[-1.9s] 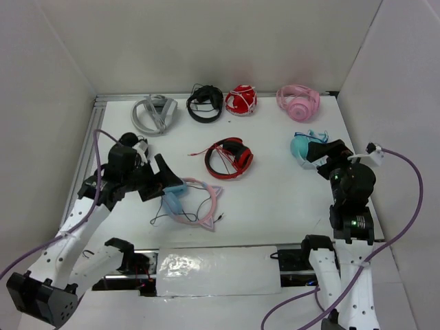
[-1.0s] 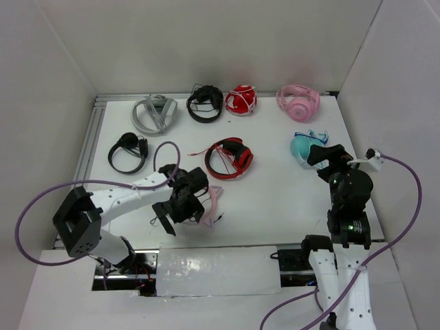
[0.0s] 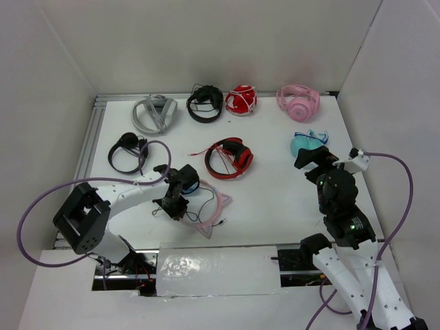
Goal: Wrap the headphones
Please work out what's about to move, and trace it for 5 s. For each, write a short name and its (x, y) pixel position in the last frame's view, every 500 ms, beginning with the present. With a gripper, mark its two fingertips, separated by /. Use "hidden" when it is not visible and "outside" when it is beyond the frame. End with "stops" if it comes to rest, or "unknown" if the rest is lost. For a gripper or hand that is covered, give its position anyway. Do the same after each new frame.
pink and blue cat-ear headphones: (197, 204) (213, 176) (211, 138) (222, 128) (213, 128) (209, 127) (208, 127) (209, 133) (206, 136) (198, 122) (162, 102)
robot's left gripper: (178, 219)/(179, 217) (187, 188)/(189, 187) (173, 140)/(176, 140) (196, 122)/(198, 122) (187, 124)/(189, 125) (182, 123)/(184, 124) (181, 122)/(183, 123) (184, 126)/(186, 127) (181, 130)/(183, 131) (169, 127)/(172, 127) (130, 114)/(133, 113)
robot's right gripper: (301, 149)/(321, 162) (295, 150)/(315, 162) (268, 168)/(286, 163) (208, 213)/(222, 193) (188, 222)/(202, 204) (187, 211)/(204, 194) (185, 210)/(202, 192) (183, 182)/(195, 174) (211, 173)/(211, 173) (267, 159)/(267, 159) (255, 186)/(255, 186)

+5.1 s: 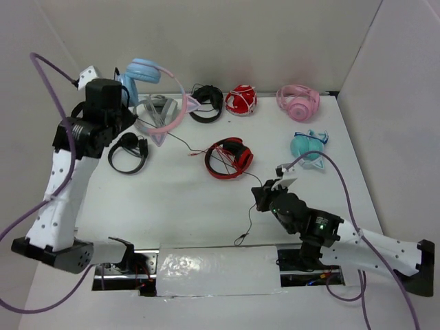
pink and blue cat-ear headphones: (155, 98) (182, 141) (227, 186) (235, 199) (210, 167) (172, 121) (190, 143) (198, 138) (205, 140) (201, 129) (190, 118)
robot's left gripper: (127, 115)/(130, 114) (155, 151)/(158, 150) (203, 181)/(206, 182) (210, 189)/(212, 191) (173, 152)/(175, 151) (146, 132)/(148, 131) (164, 152)/(166, 151) (174, 152)/(176, 150) (185, 159)/(187, 157) (183, 146)/(185, 144) (168, 138)/(169, 135)
robot's right gripper: (253, 188)/(253, 188) (246, 169)/(246, 169) (250, 137)/(250, 137) (243, 135)/(243, 135) (275, 153)/(275, 153) (298, 154)/(298, 154) (304, 131)/(304, 131) (241, 138)/(241, 138) (188, 165)/(188, 165) (183, 190)/(183, 190) (197, 203)/(197, 203)

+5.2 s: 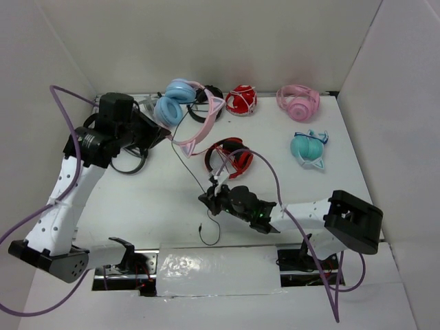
pink and blue cat-ear headphones: (186, 114) (193, 134) (215, 143) (224, 142) (224, 156) (222, 159) (221, 150) (214, 151) (211, 150) (208, 147) (204, 142)
robot's left gripper: (167, 134)/(169, 132) (173, 151)/(175, 150) (191, 161)/(193, 160) (199, 158)/(201, 157) (195, 171)/(197, 171) (195, 172)/(198, 172) (198, 161)/(200, 160) (190, 165)/(192, 164) (188, 165)/(190, 163) (188, 164)/(190, 162) (186, 162)/(188, 160)
robot's right gripper: (199, 196)/(199, 196) (238, 147)/(238, 147) (249, 131)/(249, 131) (261, 125)/(261, 125) (287, 106)/(289, 106) (280, 105)/(280, 105) (222, 131)/(222, 131) (198, 167)/(198, 167) (197, 167)/(200, 166) (191, 165)/(194, 164) (189, 197)/(192, 195)

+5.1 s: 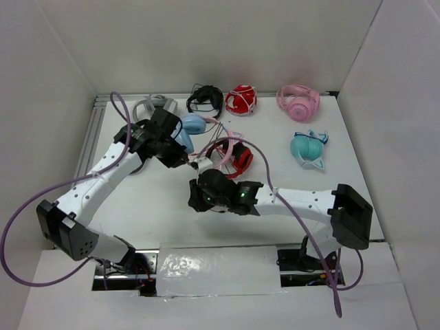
pink and blue cat-ear headphones: (203, 141) (208, 143) (212, 146) (217, 158) (215, 185) (211, 192) (198, 190) (178, 182) (177, 185) (177, 188) (175, 194)
robot's left gripper: (185, 161)/(187, 159) (184, 161)/(185, 159) (191, 163)/(193, 161) (195, 171)/(197, 170) (191, 195)/(193, 195) (191, 206)/(193, 206) (167, 197)/(169, 196) (155, 194)/(157, 193) (157, 199)/(159, 198) (155, 203)/(156, 202) (151, 207)/(154, 205)
robot's right gripper: (189, 204)/(192, 202) (202, 211)/(204, 210) (207, 200)/(208, 199) (229, 172)/(230, 171) (230, 184)/(231, 183) (234, 201)/(235, 200) (215, 189)/(216, 189) (206, 185)/(207, 185) (208, 185)/(209, 184) (218, 189)/(229, 185) (231, 192)/(244, 188)

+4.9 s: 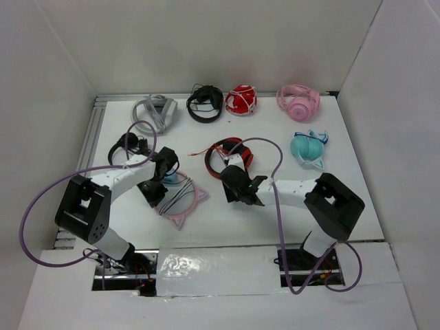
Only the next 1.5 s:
robot's left gripper: (152, 206)/(154, 205) (143, 211)/(162, 199) (143, 197)/(161, 181) (142, 201)/(160, 188)
robot's right gripper: (230, 194)/(242, 190) (231, 180)/(248, 177) (263, 168)/(286, 175) (295, 169)/(313, 181)

